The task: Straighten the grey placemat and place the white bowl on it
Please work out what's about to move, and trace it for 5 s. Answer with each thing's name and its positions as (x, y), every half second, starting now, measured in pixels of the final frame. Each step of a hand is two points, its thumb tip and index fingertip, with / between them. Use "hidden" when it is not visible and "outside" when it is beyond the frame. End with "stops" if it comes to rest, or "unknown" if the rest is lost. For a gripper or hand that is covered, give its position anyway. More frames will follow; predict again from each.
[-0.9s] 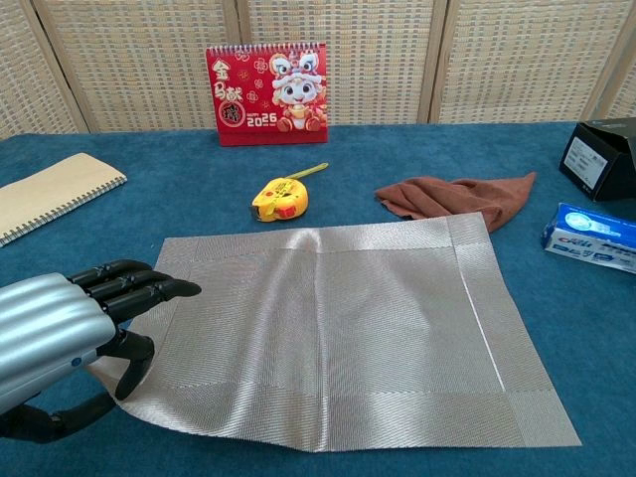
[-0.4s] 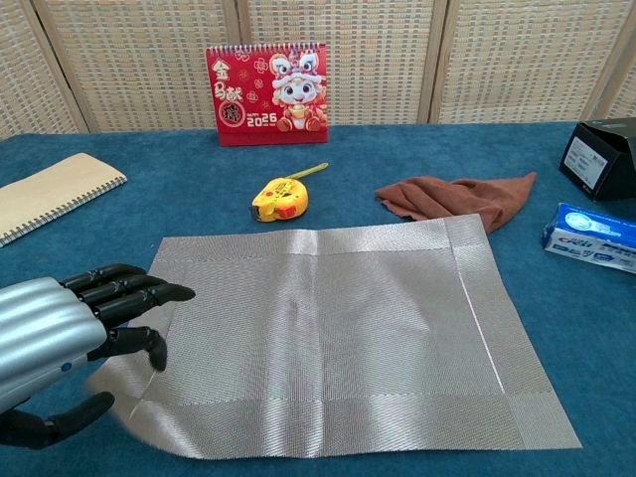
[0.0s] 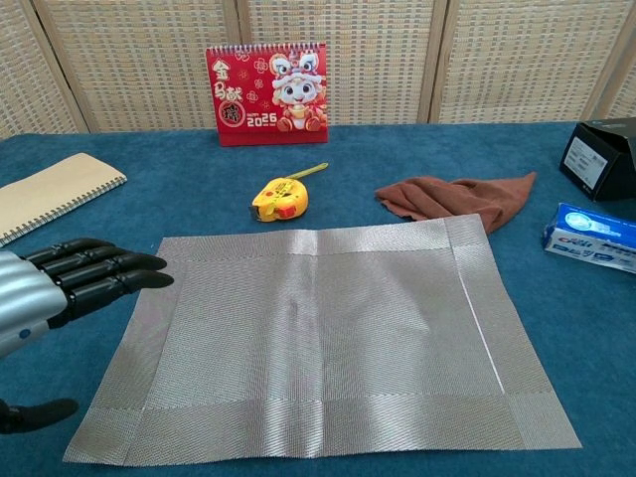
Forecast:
white bowl: hidden hidden hidden hidden hidden hidden hidden (611, 251) (516, 253) (429, 256) (378, 285)
left robot hand: (75, 405)/(171, 281) (0, 283)/(48, 157) outside outside outside outside outside outside outside outside outside
right robot hand: outside outside outside outside outside outside outside (634, 311)/(634, 289) (530, 308)/(535, 291) (441, 307)/(444, 292) (391, 340)/(395, 323)

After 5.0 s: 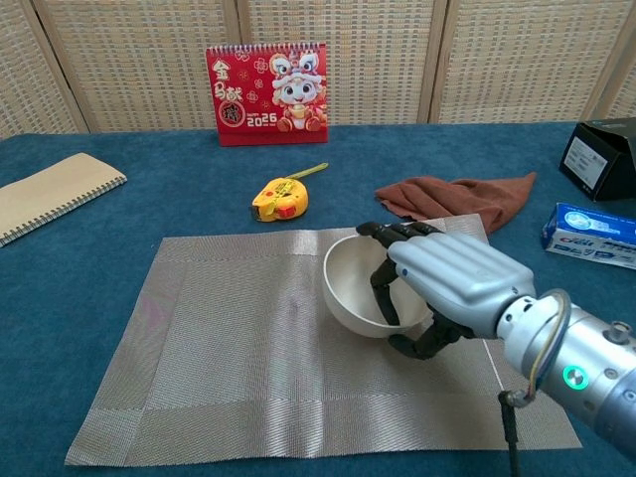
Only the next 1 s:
white bowl: (378, 285) (355, 298) (352, 300)
right robot hand: (391, 340)/(395, 323) (402, 373)/(362, 293) (509, 308)/(460, 207)

